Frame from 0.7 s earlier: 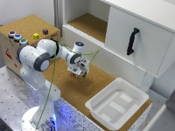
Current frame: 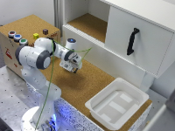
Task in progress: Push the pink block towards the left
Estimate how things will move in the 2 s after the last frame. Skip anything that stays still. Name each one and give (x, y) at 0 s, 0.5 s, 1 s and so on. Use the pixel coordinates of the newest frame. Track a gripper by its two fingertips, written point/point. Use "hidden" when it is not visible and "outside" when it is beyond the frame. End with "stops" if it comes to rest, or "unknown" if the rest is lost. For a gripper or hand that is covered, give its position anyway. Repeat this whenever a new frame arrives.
gripper: (71, 68)/(71, 68) (69, 66)/(69, 66) (72, 67)/(72, 67) (72, 65)/(72, 65) (69, 63)/(69, 63)

